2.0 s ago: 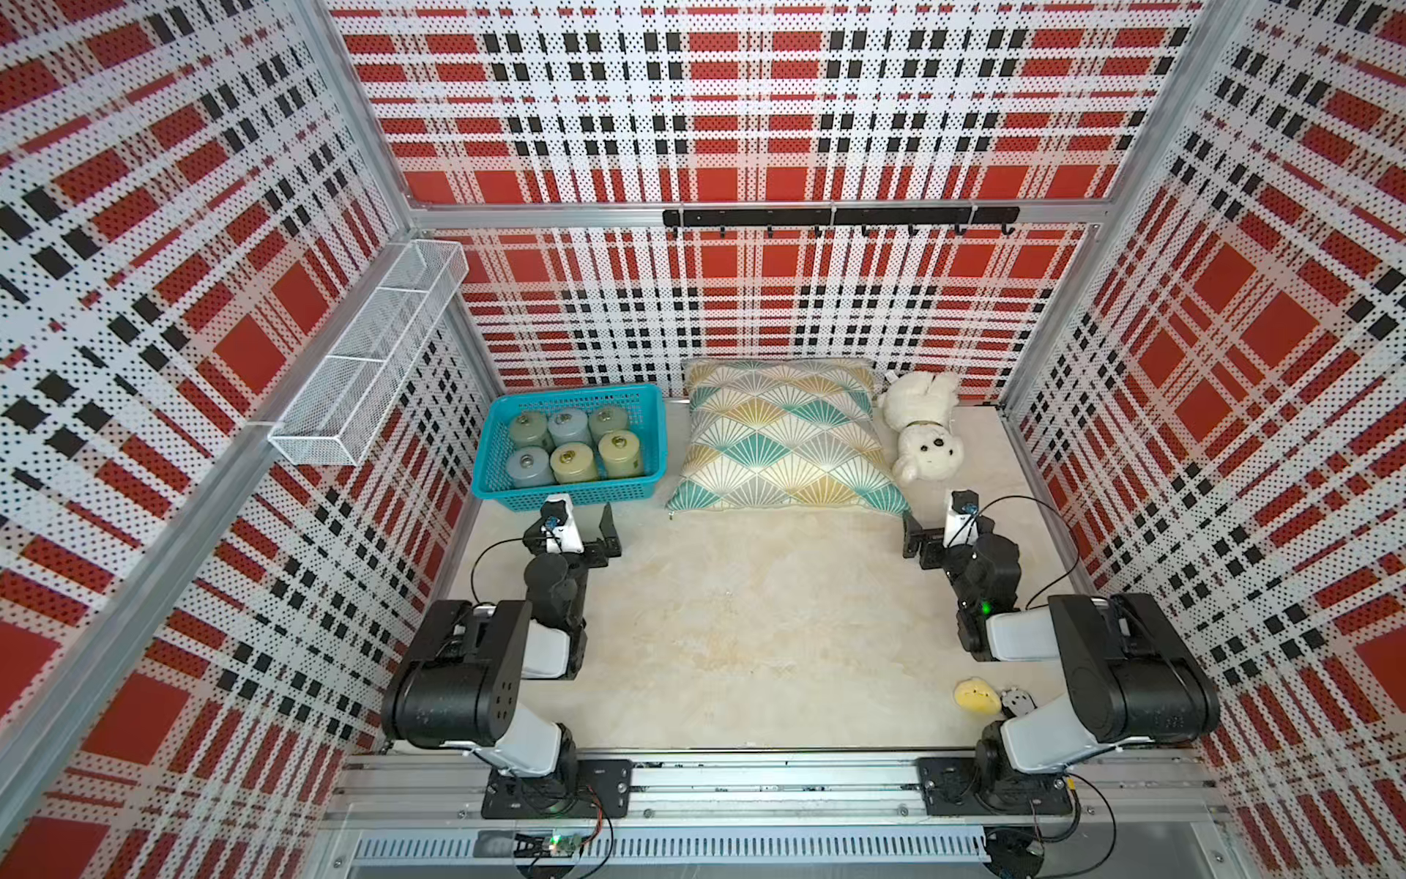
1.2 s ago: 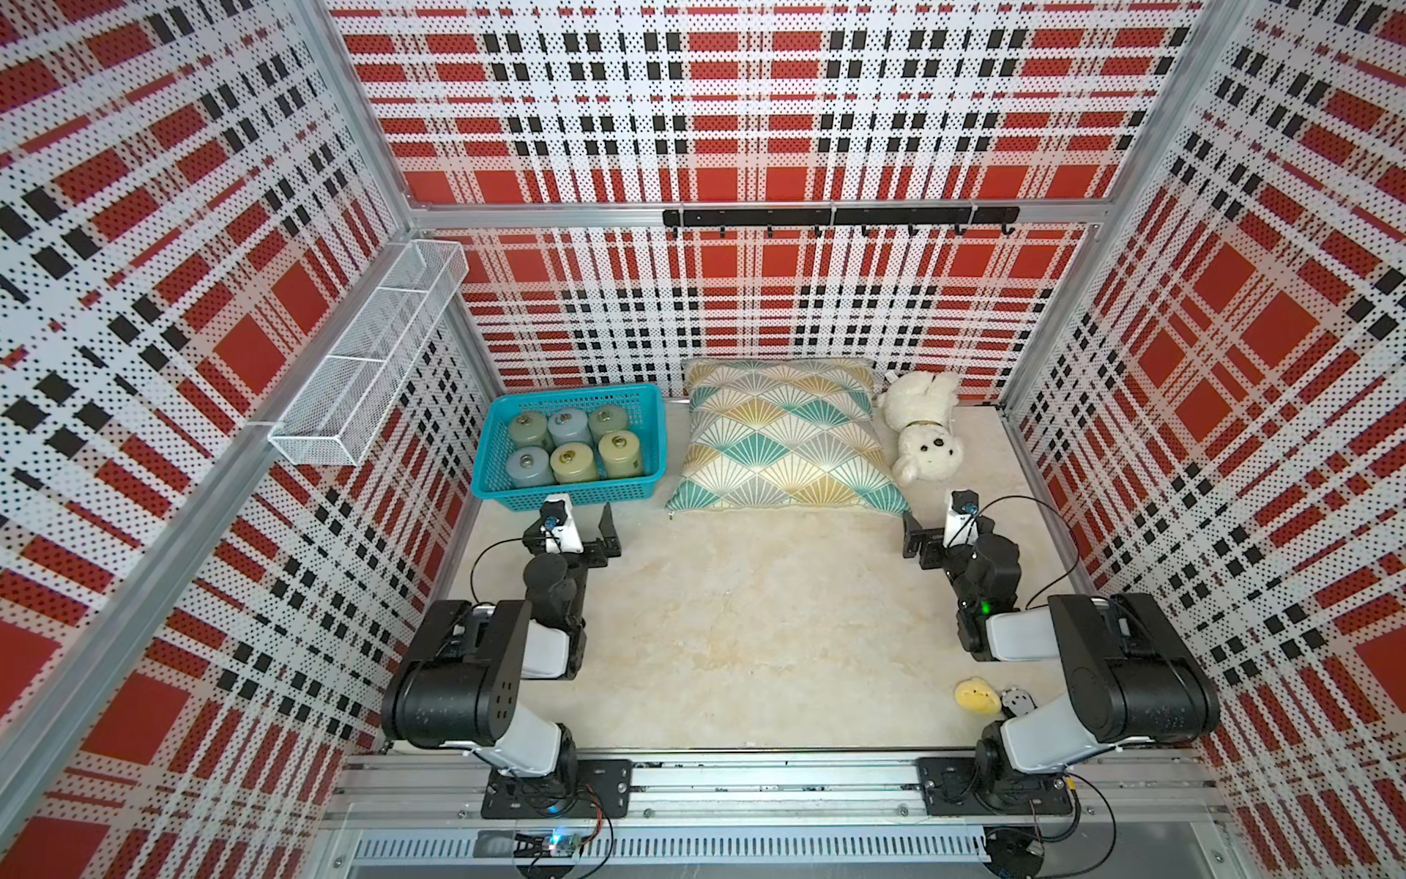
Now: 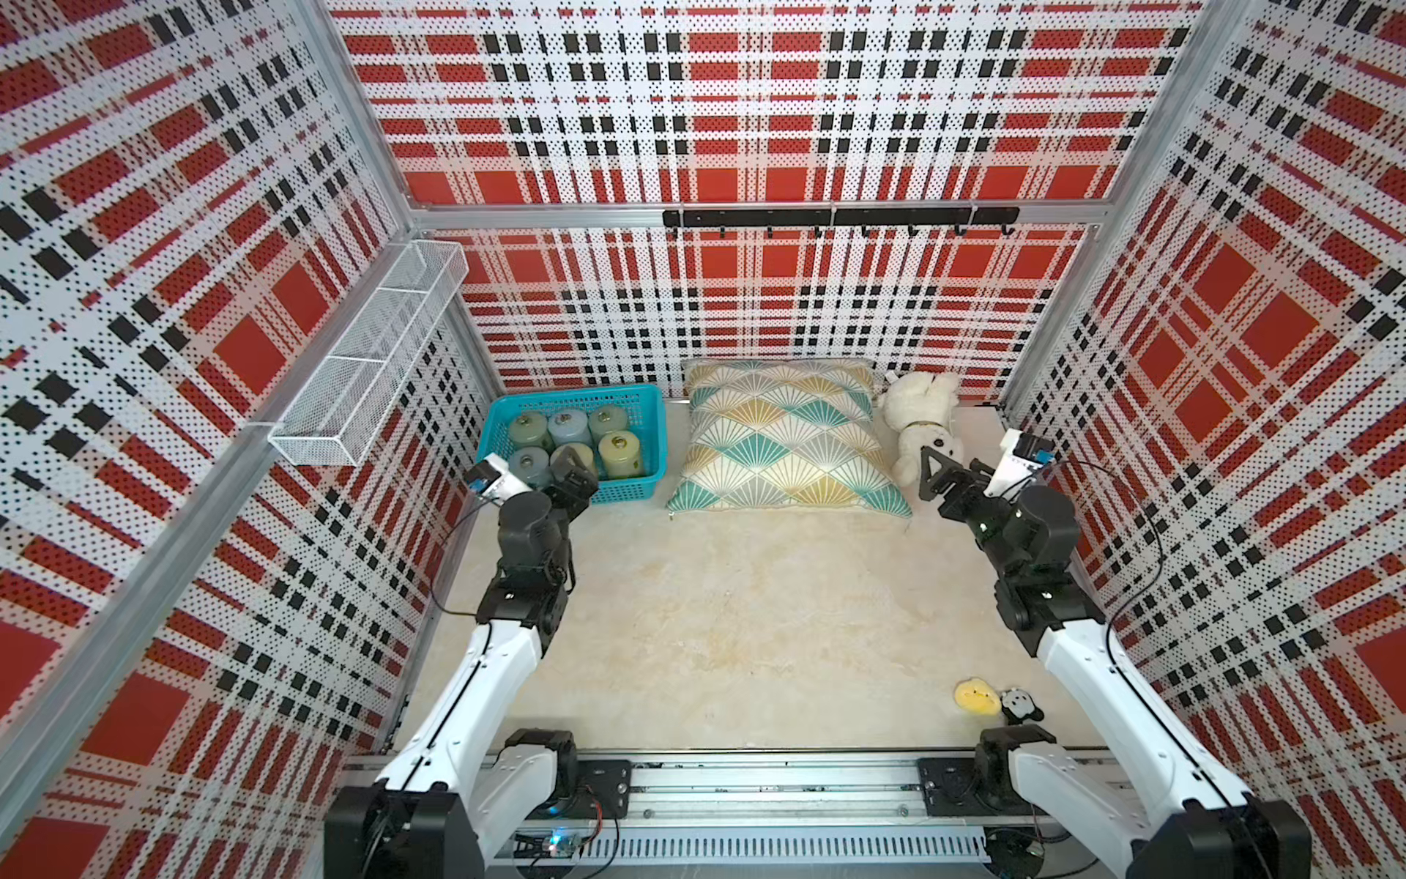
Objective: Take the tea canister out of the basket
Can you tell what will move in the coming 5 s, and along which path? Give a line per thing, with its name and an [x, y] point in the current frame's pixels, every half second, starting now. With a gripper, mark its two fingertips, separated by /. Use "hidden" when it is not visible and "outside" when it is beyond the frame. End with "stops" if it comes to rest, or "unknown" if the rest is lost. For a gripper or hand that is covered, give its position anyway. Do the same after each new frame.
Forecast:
teal plastic basket: [571, 444] [571, 444] [571, 444] [571, 444] [571, 444] [570, 445] [556, 464] [547, 511] [574, 548] [609, 563] [608, 565]
green tea canister: [529, 433] [529, 433] hidden [529, 433] [529, 433] [529, 434] [518, 451] [507, 500] [526, 535] [559, 552] [561, 551]
blue-grey tea canister: [569, 431] [569, 431] hidden [569, 431] [569, 431] [568, 432] [559, 451] [551, 498] [573, 534] [607, 551] [608, 549]
green tea canister: [609, 426] [609, 426] [609, 426] hidden [609, 426] [608, 428] [598, 446] [594, 494] [619, 530] [654, 548] [655, 549]
blue-grey tea canister: [529, 468] hidden hidden [529, 468] [529, 468] [529, 469] [514, 488] [502, 541] [523, 582] [554, 599] [554, 597]
yellow tea canister: [573, 464] [573, 464] [573, 464] hidden [573, 464] [572, 465] [558, 487] [551, 538] [574, 580] [607, 600] [607, 600]
yellow tea canister: [619, 455] [619, 455] [619, 455] [619, 455] hidden [619, 456] [606, 478] [602, 527] [628, 566] [662, 585] [664, 588]
robot's left gripper: [533, 487]/[571, 450] [540, 481]/[583, 445] [535, 445]/[575, 417] [589, 442]/[631, 430] [645, 431]/[674, 426] [657, 444]/[668, 443] [649, 462]/[659, 461] [641, 521]/[652, 520] [670, 565]/[681, 564] [717, 585]/[728, 585] [710, 588]/[722, 588]
robot's right gripper: [924, 450]/[971, 465] [889, 455]/[930, 470] [798, 466]/[837, 465] [780, 494]/[822, 488] [782, 494]/[827, 489] [784, 494]/[829, 489] [785, 492]/[830, 487] [784, 492]/[829, 487] [783, 495]/[828, 488] [785, 492]/[830, 486] [744, 523]/[787, 511]

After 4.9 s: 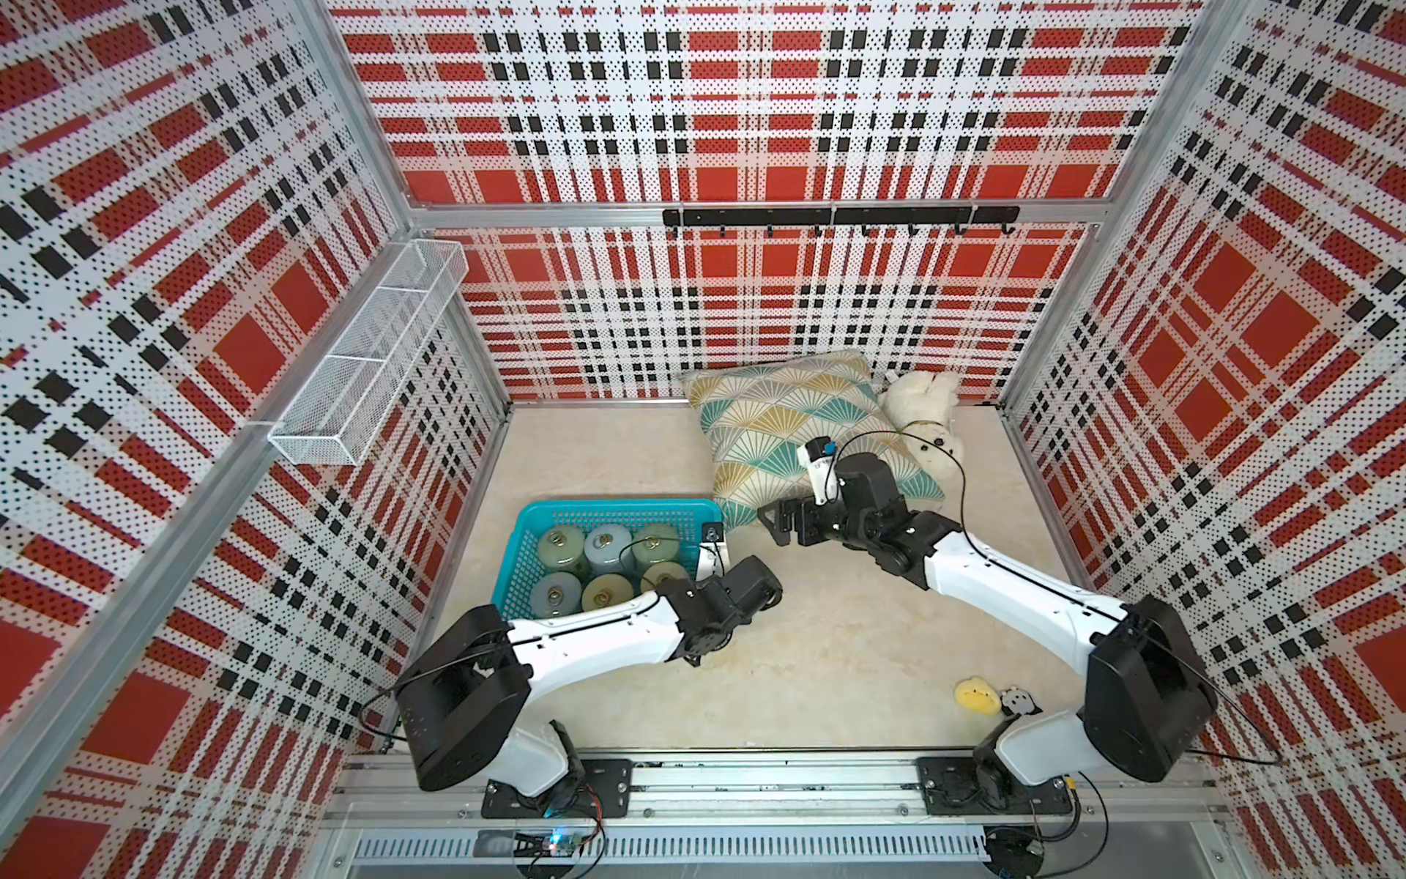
teal plastic basket: [611, 565] [602, 565] [598, 565] [638, 558] [663, 561] [668, 563] [668, 563] [668, 563] [696, 570] [756, 571] [787, 566]
green tea canister: [562, 552] [559, 550] [556, 549] [598, 541] [622, 535] hidden hidden [626, 534] [645, 541] [696, 545] [721, 543]
blue-grey tea canister: [609, 549] [605, 549] [602, 549] [642, 542] [666, 539] [670, 538] [670, 538] [670, 538] [691, 545] [744, 547] [767, 544]
green tea canister: [657, 549] [651, 549] [648, 551] [689, 546] [712, 545] [716, 545] [716, 545] [716, 545] [737, 548] [790, 548] [813, 542]
blue-grey tea canister: [556, 598] [550, 596] [547, 596] [589, 587] [611, 581] hidden hidden hidden [646, 602] [697, 597] [726, 594]
yellow tea canister: [609, 600] [601, 600] [596, 600] [639, 593] [660, 589] [666, 593] [666, 593] [666, 593] [689, 600] [747, 600] [777, 597]
yellow tea canister: [666, 587] [658, 590] [653, 591] [695, 586] [717, 586] [721, 589] [721, 589] [721, 589] [747, 592] [805, 592] [832, 586]
robot's left gripper: [713, 586]/[724, 586] [707, 590]/[719, 590] [704, 595]/[716, 595] [743, 588]/[755, 589] [766, 591]/[797, 594] [669, 544]/[712, 530] [639, 552]/[680, 537] [634, 548]/[676, 535] [632, 548]/[673, 535] [638, 550]/[679, 538] [672, 555]/[716, 548]
robot's right gripper: [758, 514]/[802, 504] [720, 523]/[762, 513] [686, 485]/[730, 479] [726, 495]/[773, 489] [768, 492]/[816, 493] [748, 532]/[798, 531] [744, 554]/[784, 554] [759, 563]/[787, 564] [788, 557]/[800, 559] [853, 558]/[866, 561] [881, 544]/[895, 547]

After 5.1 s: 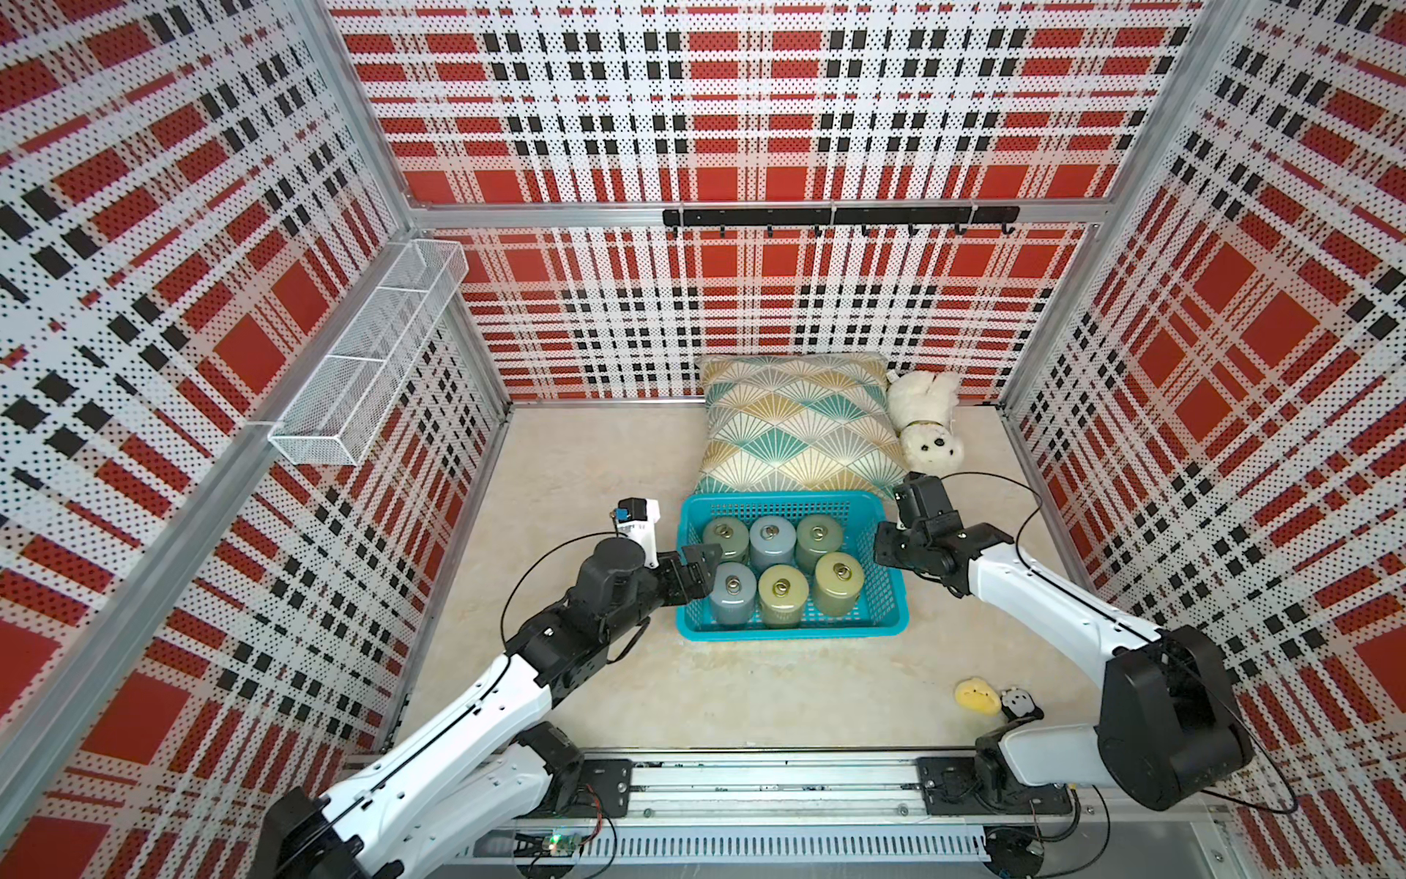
robot's left gripper: [677, 556]/[721, 550] [682, 555]/[724, 548] [659, 544]/[708, 530] [680, 531]/[735, 523] [699, 527]/[756, 530] [692, 534]/[740, 538] [698, 540]/[748, 549] [704, 539]/[754, 551] [709, 538]/[753, 548] [706, 539]/[750, 550] [707, 509]/[754, 518]
robot's right gripper: [882, 543]/[896, 546] [877, 531]/[921, 542] [857, 525]/[908, 533] [814, 534]/[862, 529] [838, 539]/[887, 533] [836, 539]/[883, 533] [830, 543]/[877, 537] [829, 543]/[876, 537] [828, 544]/[875, 538] [824, 546]/[869, 539] [814, 552]/[856, 544]

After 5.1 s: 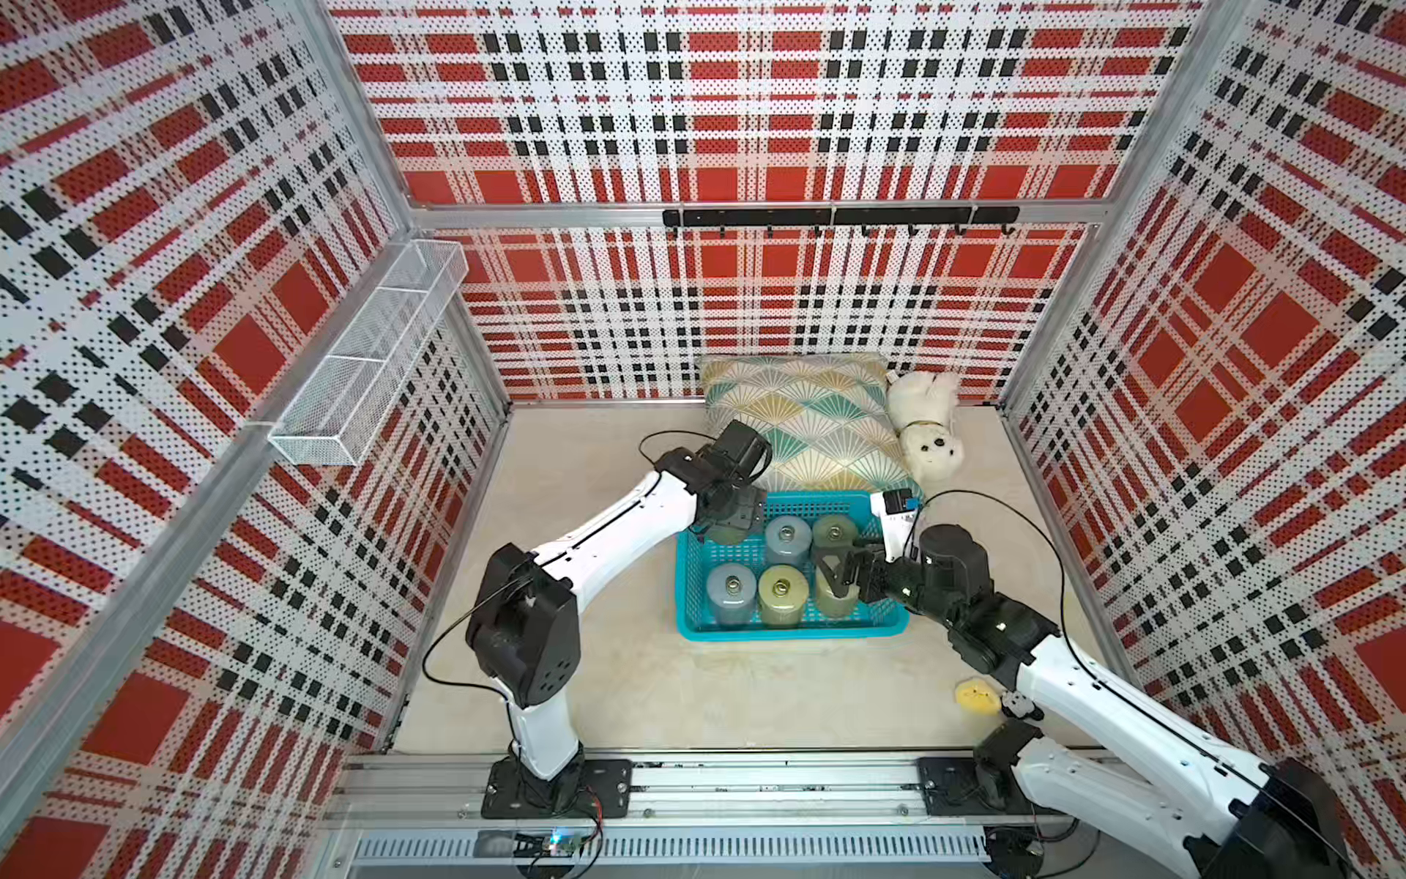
green tea canister: [729, 521] [661, 481] [628, 501] [635, 504] [653, 503] stops
robot's left gripper: [703, 504]/[751, 512] [630, 471]/[680, 467] [582, 501]/[629, 488] [631, 500]/[675, 493] [629, 497]/[671, 490] [630, 493]/[672, 487] [633, 475]/[684, 466] [679, 485]/[738, 483] [716, 548]/[774, 558] stops
robot's right gripper: [813, 553]/[855, 544] [799, 562]/[840, 551] [783, 580]/[823, 561] [782, 580]/[822, 560] [781, 582]/[821, 561] [780, 580]/[822, 560] [783, 559]/[828, 542] [800, 532]/[856, 528] [807, 532]/[863, 534] [806, 533]/[858, 531] [815, 540]/[869, 536]

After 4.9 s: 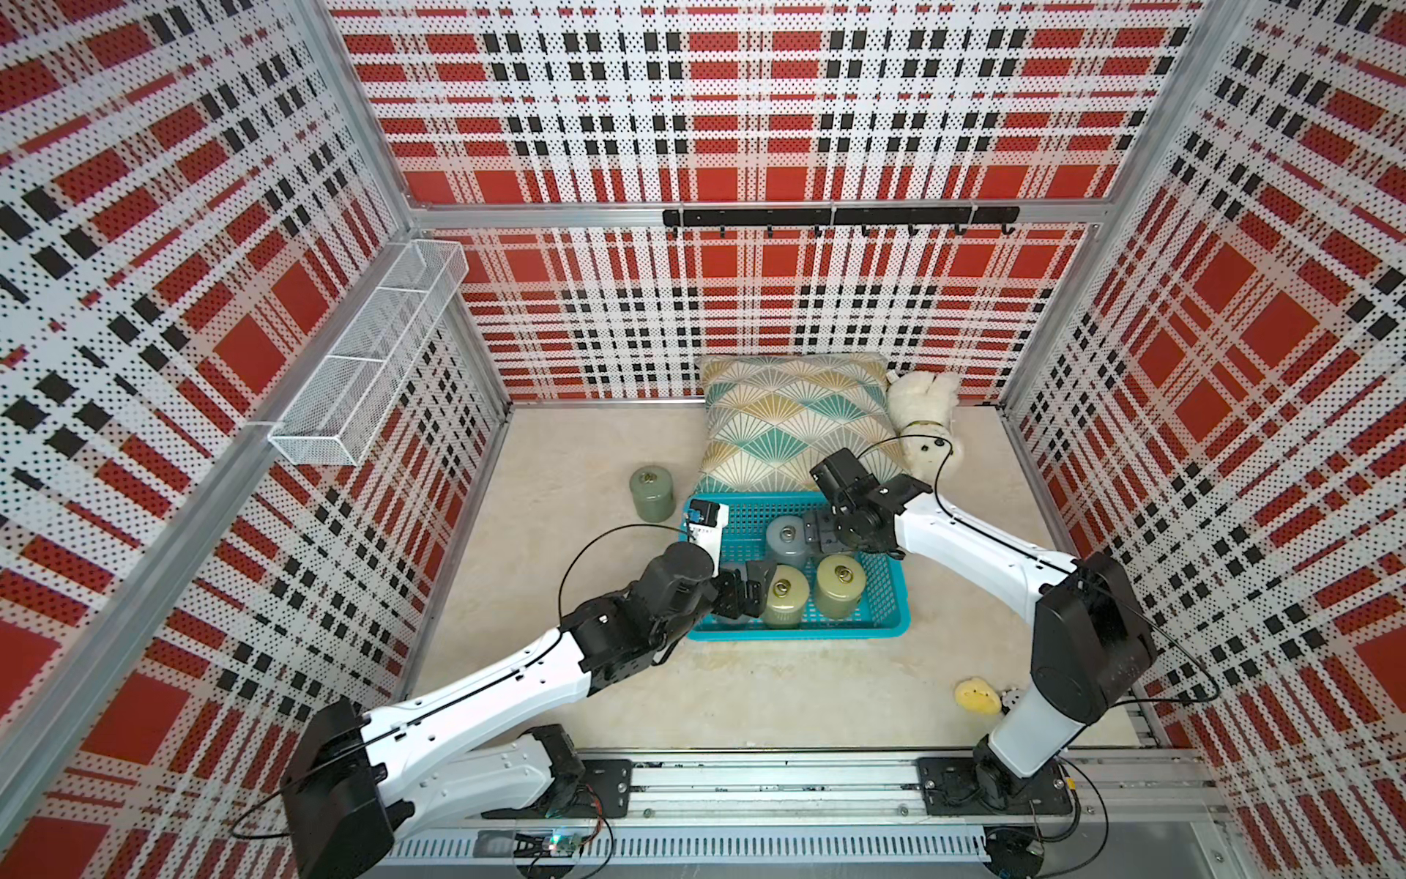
green tea canister: [833, 538] [833, 538] [824, 538] [824, 536] [844, 514] [928, 513] [957, 522] stops
robot's right gripper: [814, 538]/[867, 534] [816, 548]/[868, 542] [807, 547]/[854, 541] [809, 546]/[854, 541] [825, 505]/[874, 504] [917, 494]/[968, 509] [944, 505]/[991, 524] [936, 509]/[980, 526] [934, 506]/[985, 525] [934, 482]/[990, 503] [842, 524]/[900, 524]

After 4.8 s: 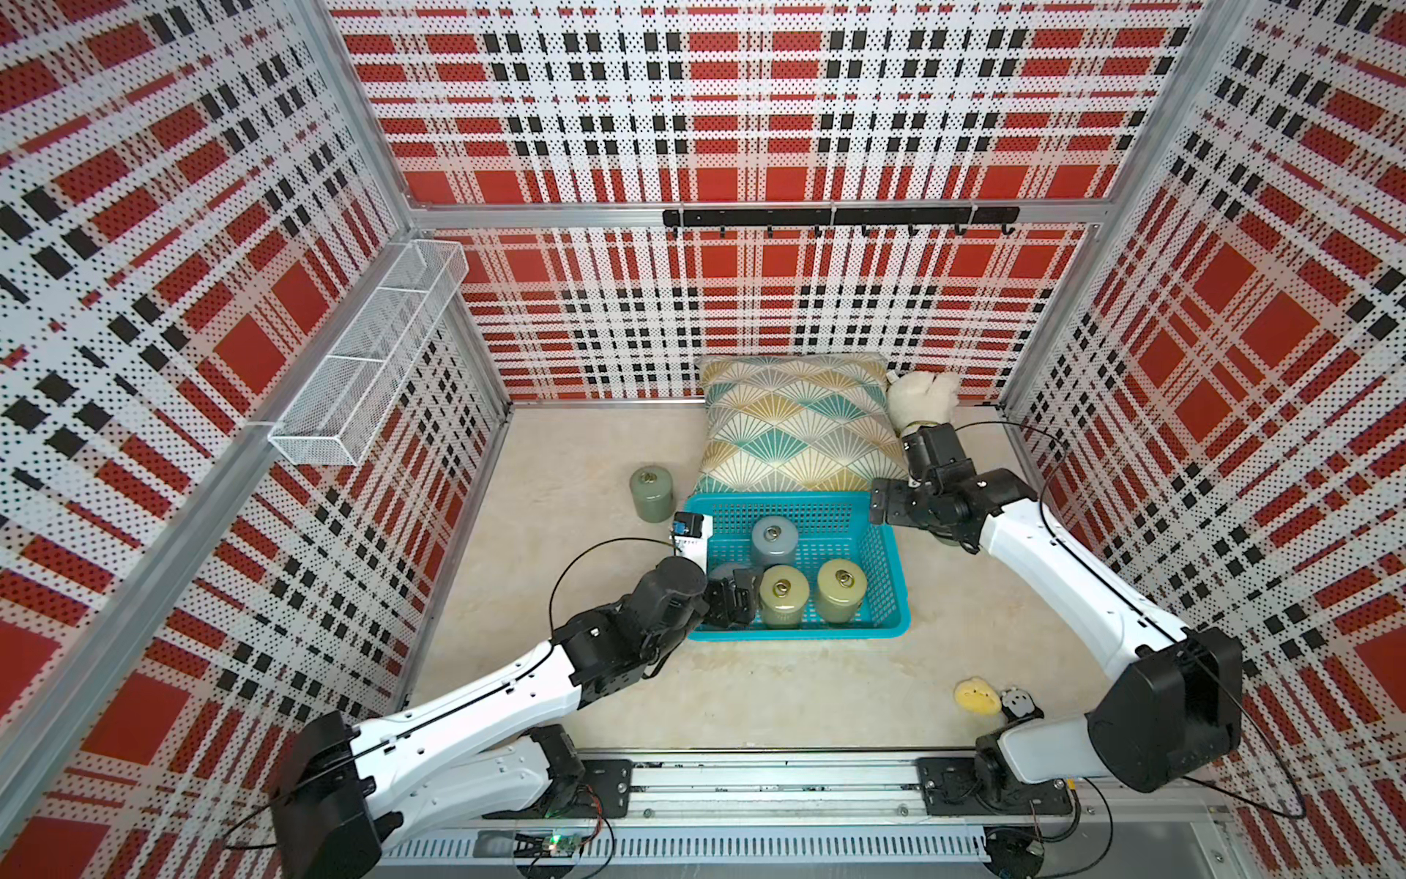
yellow tea canister: [839, 587] [839, 587] [838, 590] [835, 590] [833, 584] [845, 560] [909, 522] [926, 534] stops
robot's right gripper: [876, 502]/[934, 511] [818, 560]/[875, 553] [820, 589]/[876, 580] [816, 601]/[869, 590] [815, 598]/[860, 588] [814, 563]/[862, 555] [895, 513]/[947, 520] [912, 531]/[961, 543] [904, 538]/[950, 549] [901, 538]/[950, 550] [902, 511]/[957, 528]

